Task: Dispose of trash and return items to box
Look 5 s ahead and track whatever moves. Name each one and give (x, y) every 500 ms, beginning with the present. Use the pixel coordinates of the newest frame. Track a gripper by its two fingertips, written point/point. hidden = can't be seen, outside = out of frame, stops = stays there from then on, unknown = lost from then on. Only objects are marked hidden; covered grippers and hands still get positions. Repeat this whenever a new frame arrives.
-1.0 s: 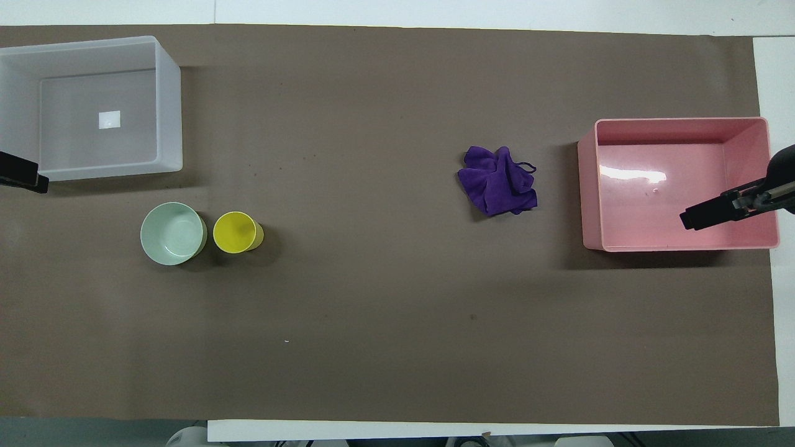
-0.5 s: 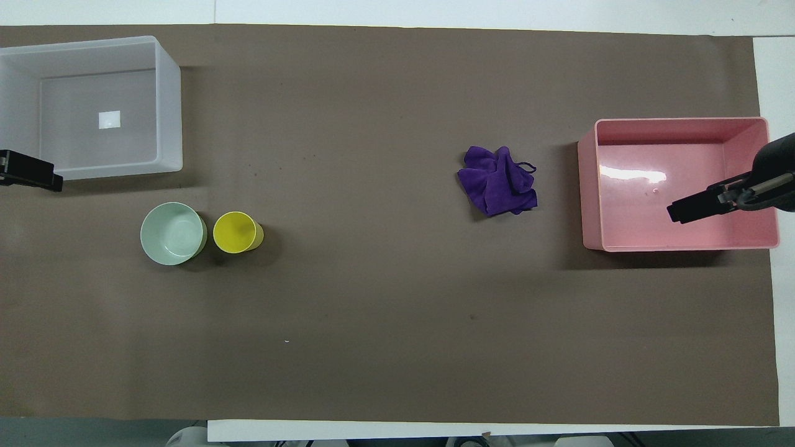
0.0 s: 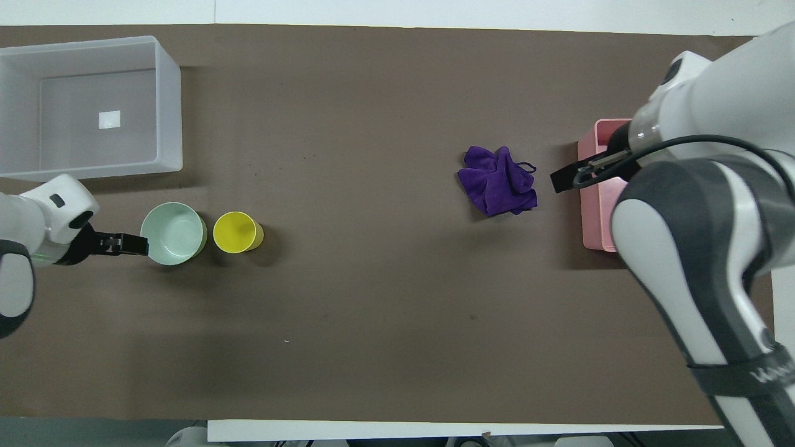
pale green bowl: (173, 233) (179, 237) (156, 227) (101, 162) (104, 112) (125, 110) stops
yellow cup: (237, 232) (237, 232) (237, 232) (237, 232) (237, 232) (237, 232) (237, 232) (237, 233) (226, 227) (147, 147) (104, 105)
purple cloth: (498, 181) (498, 181) (500, 180) (507, 177) (537, 171) (599, 173) (648, 186) (635, 195) (629, 201) stops
robot's left gripper: (142, 248)/(94, 248) (180, 255)/(155, 256) (152, 241)/(150, 241) (64, 161)/(62, 162) (92, 120)/(90, 121) (101, 103)/(76, 113) (152, 174)/(102, 186) (231, 240)/(194, 250) (218, 237)/(215, 237) (119, 155)/(117, 156) (83, 115)/(81, 117)
robot's right gripper: (612, 168)/(559, 185) (547, 165)/(503, 180) (521, 168)/(482, 183) (508, 180)/(498, 184) (537, 169)/(532, 171) (618, 171)/(612, 172) (657, 186)/(652, 186) (642, 192)/(633, 193) (670, 183)/(624, 187) (686, 174)/(632, 182) (723, 188)/(663, 198)

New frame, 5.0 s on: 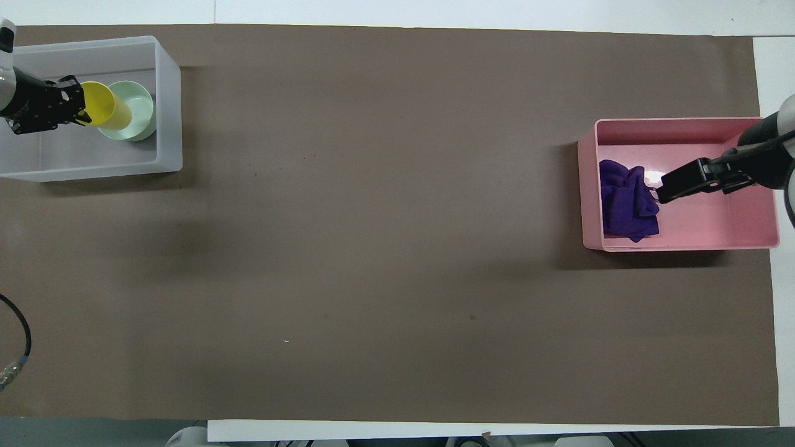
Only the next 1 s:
robot's left gripper: (82, 118)/(80, 119) (87, 111)/(84, 113) (92, 99)/(56, 121)
robot's right gripper: (721, 187)/(662, 196) (727, 213)/(668, 224) (736, 213)/(675, 225)

